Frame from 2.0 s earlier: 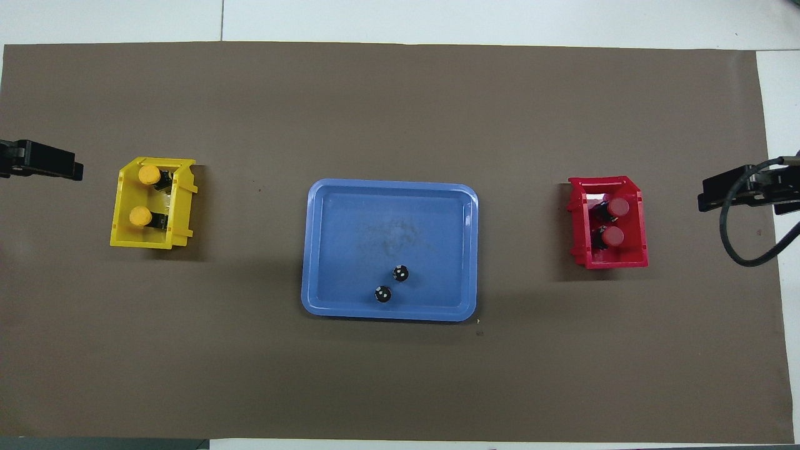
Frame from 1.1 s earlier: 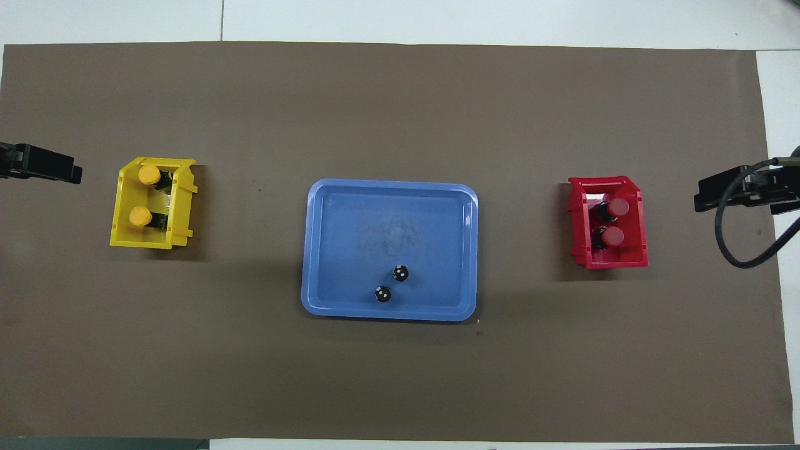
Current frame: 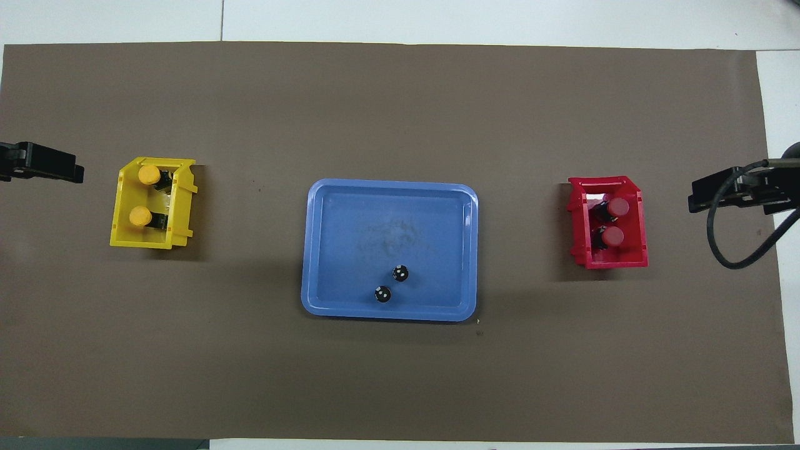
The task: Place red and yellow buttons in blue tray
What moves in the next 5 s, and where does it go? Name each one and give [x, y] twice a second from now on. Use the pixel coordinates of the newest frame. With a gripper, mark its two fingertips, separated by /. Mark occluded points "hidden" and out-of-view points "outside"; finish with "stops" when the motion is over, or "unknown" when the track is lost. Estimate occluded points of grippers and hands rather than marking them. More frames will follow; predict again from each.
red push button: [612, 209] [612, 209] [612, 209] [612, 209] [612, 209] [612, 209] [612, 209] [612, 209] [612, 209] [618, 190] [603, 168]
robot's left gripper: [74, 173]/[5, 172] [83, 173]/[15, 171] [82, 172]/[13, 170] [84, 172]/[16, 170] [87, 169]/[20, 168] [98, 167]/[37, 167] [115, 155]/[69, 155] [153, 149]/[117, 149] [158, 153]/[123, 154] [162, 161]/[129, 162] [159, 169]/[126, 171]
robot's right gripper: [767, 204]/[696, 203] [765, 203]/[694, 206] [763, 196]/[692, 199] [738, 180]/[672, 183] [678, 181]/[624, 184] [648, 192]/[605, 194] [638, 202]/[600, 202] [633, 204]/[600, 204] [629, 207]/[599, 208] [624, 206]/[604, 207] [621, 166]/[597, 167]

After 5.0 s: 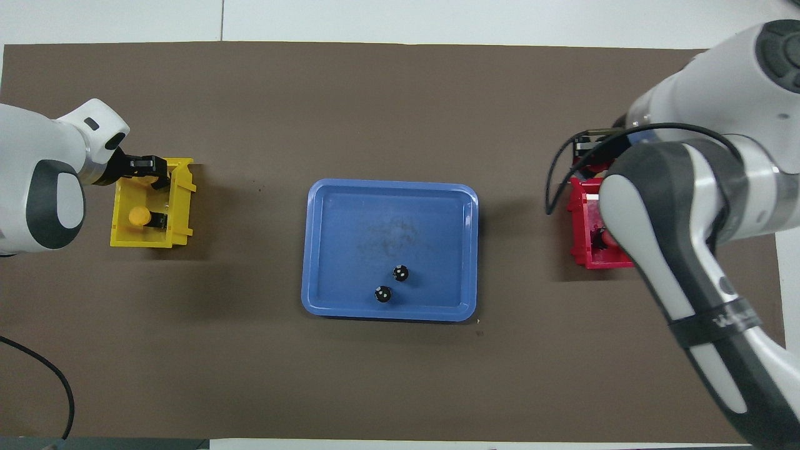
yellow push button: [154, 176] [154, 176] [149, 168] [139, 147] [188, 147] [327, 188] [360, 210] [370, 214] hidden [368, 212] [368, 212]
red push button: [596, 166] [471, 184] hidden hidden [404, 210] stops
red push button: [609, 236] [609, 236] [609, 236] [609, 236] [609, 236] [609, 236] [609, 236] [609, 236] [608, 232] [606, 204] hidden
robot's left gripper: [159, 169]/[127, 170] [160, 169]/[139, 170] [158, 166]/[138, 167] [128, 127]/[105, 127] [198, 130]/[176, 132] [347, 182]/[326, 185] [366, 199]/[346, 204] [376, 204]/[354, 209] [377, 206]/[348, 213] [372, 195]/[327, 205] [247, 159]/[198, 164]
robot's right gripper: [611, 163]/[587, 164] [446, 194]/[425, 190] [415, 210]/[396, 206] [424, 205]/[397, 198] [586, 162]/[533, 157] [653, 206]/[603, 205] [640, 224]/[601, 224] [631, 232]/[596, 233] [619, 238]/[600, 239] [623, 205]/[602, 207] [499, 195]/[478, 193]

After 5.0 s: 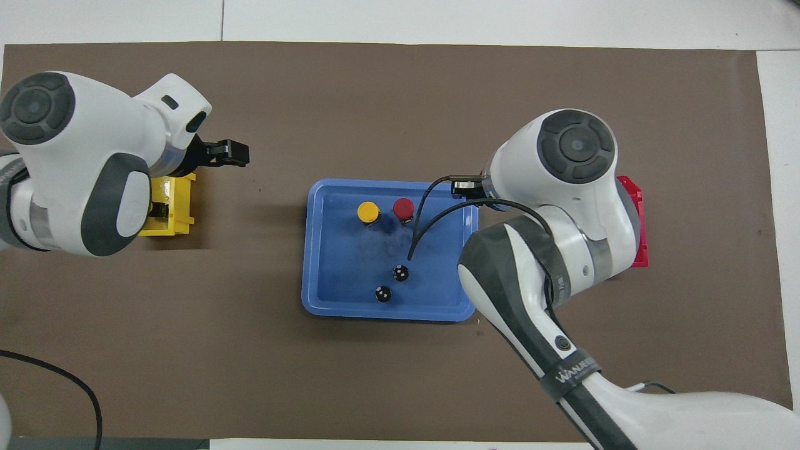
yellow push button: [148, 207] [148, 207] [148, 207] [148, 207] [148, 207] [148, 207] [195, 198] [271, 183] [321, 199] [334, 212] [332, 214]
robot's left gripper: [239, 158]/[189, 163] [173, 167]/[125, 168] [150, 174]/[113, 176] [146, 189]/[110, 193] [152, 194]/[117, 197] [155, 199]/[125, 201] [142, 185]/[121, 187] [245, 147]/[222, 149] [332, 189]/[311, 190] [340, 206]/[320, 206] [350, 200]/[304, 202]
robot's right gripper: [493, 196]/[473, 195] [463, 213]/[444, 212] [462, 223]/[442, 222] [484, 208]/[441, 204] [627, 158]/[567, 145] [792, 197]/[718, 189] outside/[749, 203] stops

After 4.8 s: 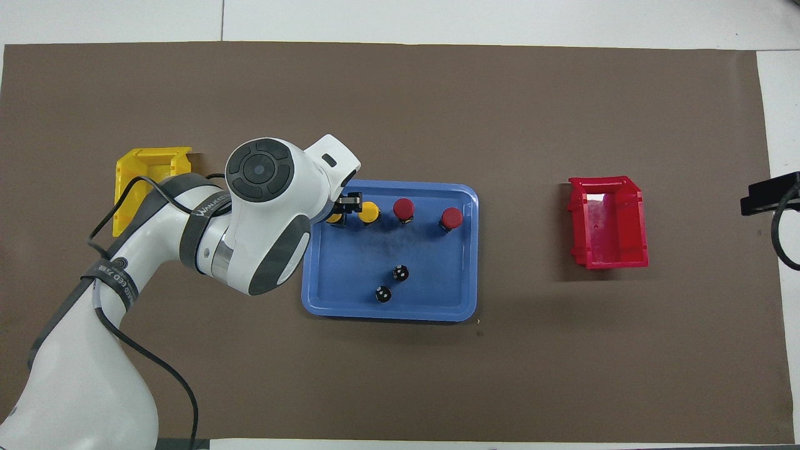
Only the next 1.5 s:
robot's left gripper: [345, 205]/[314, 206] [331, 194]/[281, 196] [222, 186]/[163, 185] [115, 176]/[50, 177]

